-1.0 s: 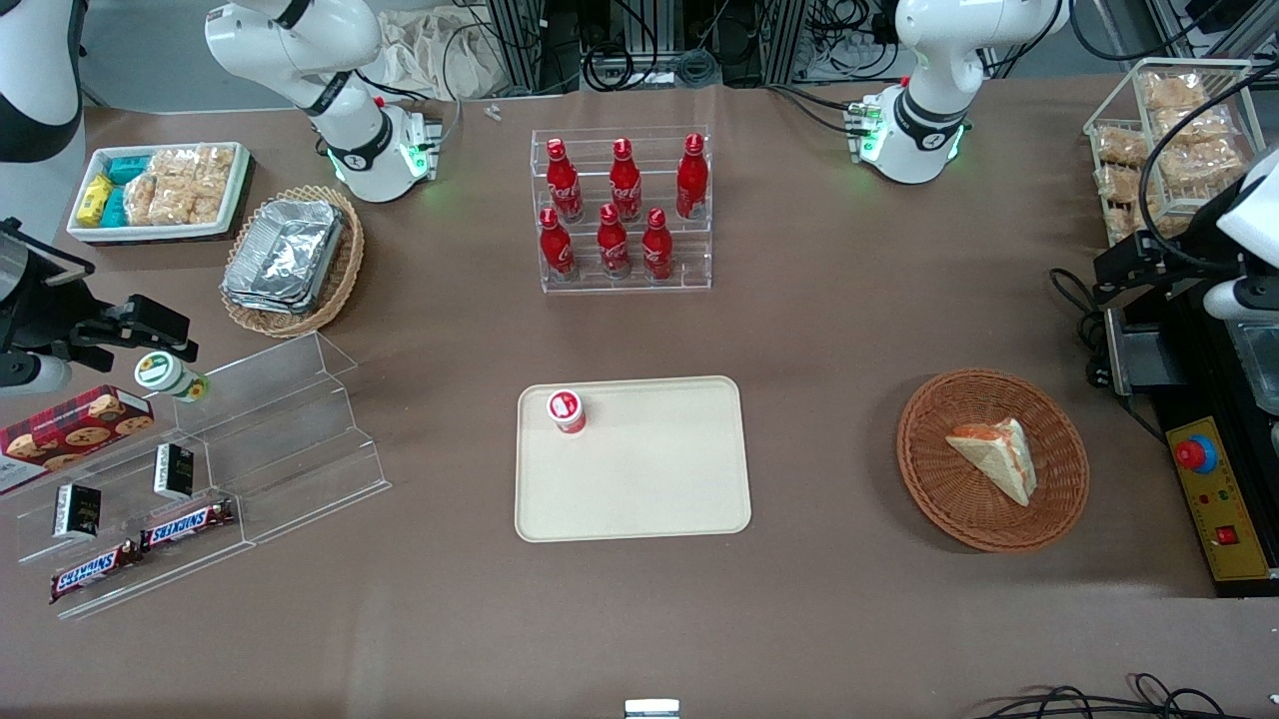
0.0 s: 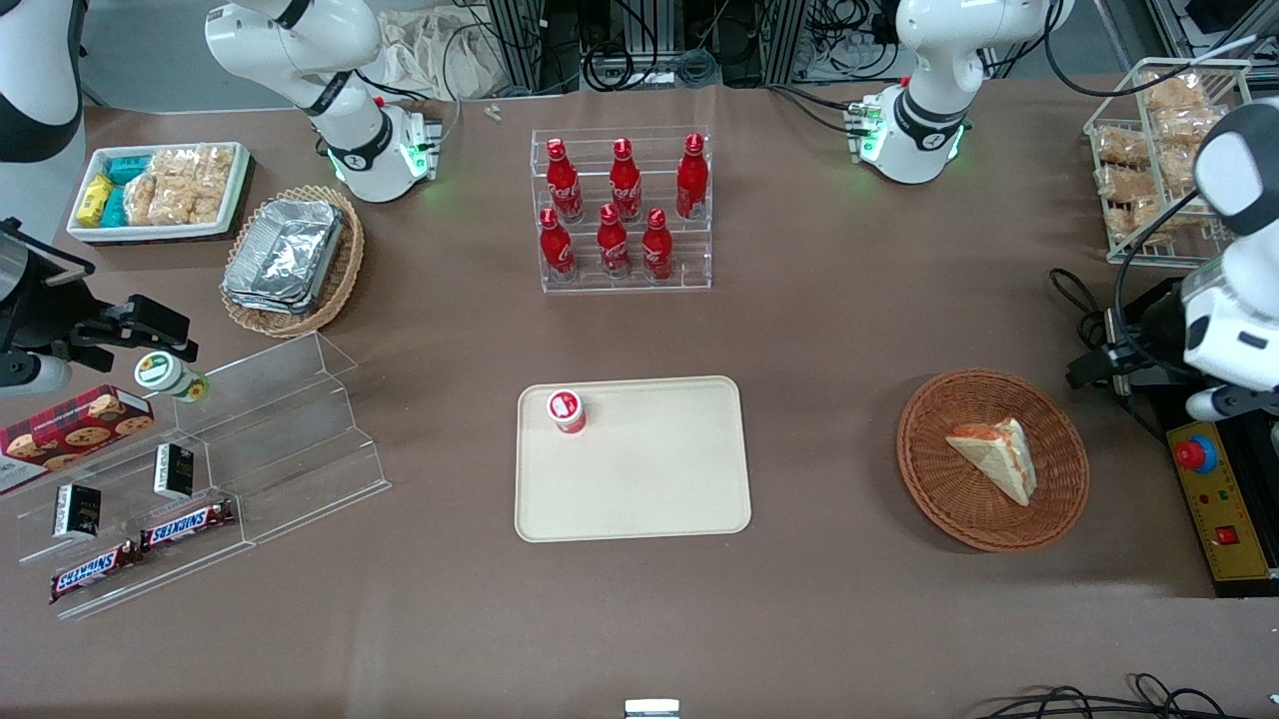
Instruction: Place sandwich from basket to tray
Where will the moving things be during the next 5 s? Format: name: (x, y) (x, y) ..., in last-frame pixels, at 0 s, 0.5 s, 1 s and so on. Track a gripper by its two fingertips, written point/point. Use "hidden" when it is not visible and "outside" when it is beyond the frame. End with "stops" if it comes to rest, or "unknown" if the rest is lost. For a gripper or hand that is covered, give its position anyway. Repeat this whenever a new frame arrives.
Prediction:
triangular sandwich: (999, 455) (999, 455) (999, 455) (999, 455) (1000, 456) (1003, 463) (958, 427) (909, 388) (743, 423) (717, 458) (707, 461)
gripper: (1072, 388)/(1132, 368) (1026, 428)/(1062, 391) (1005, 444)/(1033, 402) (998, 456)/(1023, 414) (989, 462)/(1012, 422) (994, 460)/(1003, 444) (1024, 420)/(1033, 410) (915, 370)/(929, 364) (726, 400)/(739, 397) (711, 438)/(723, 436) (699, 444)/(714, 442)

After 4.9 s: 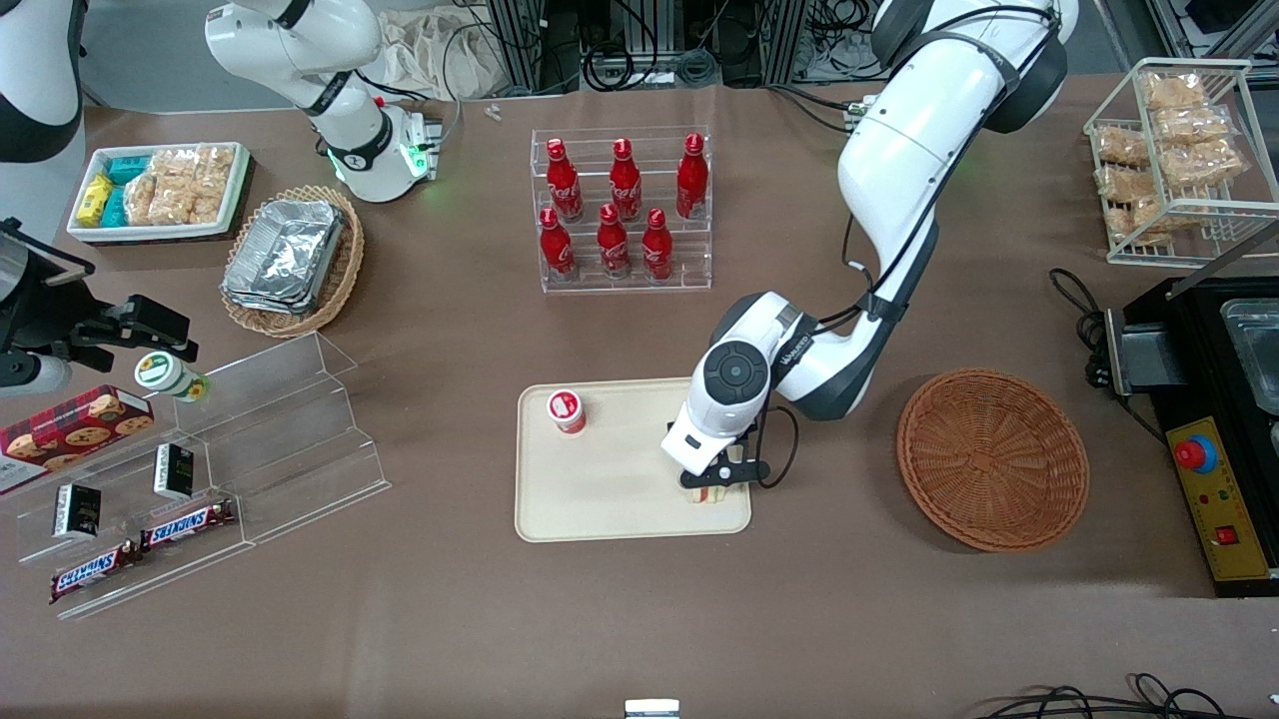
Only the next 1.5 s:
gripper: (701, 443)/(712, 442) (688, 456)/(736, 448) (819, 432)/(885, 415) (1028, 349)/(1105, 347)

